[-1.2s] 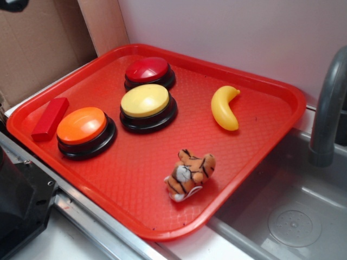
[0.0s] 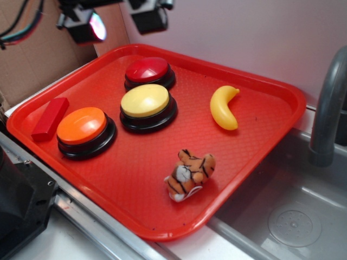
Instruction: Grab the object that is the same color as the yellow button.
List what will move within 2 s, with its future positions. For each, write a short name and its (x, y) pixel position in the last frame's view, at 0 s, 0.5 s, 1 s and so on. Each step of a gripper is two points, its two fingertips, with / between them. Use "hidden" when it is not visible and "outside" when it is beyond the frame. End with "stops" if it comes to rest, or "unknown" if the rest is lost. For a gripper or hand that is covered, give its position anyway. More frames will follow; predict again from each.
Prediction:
yellow toy banana: (223, 107) (223, 107) (224, 107) (217, 106) (183, 44)
robot's right gripper: (105, 45)/(153, 36) (189, 87)/(234, 78) (210, 118)/(246, 113) (210, 118)/(237, 118) (176, 50)/(204, 55)

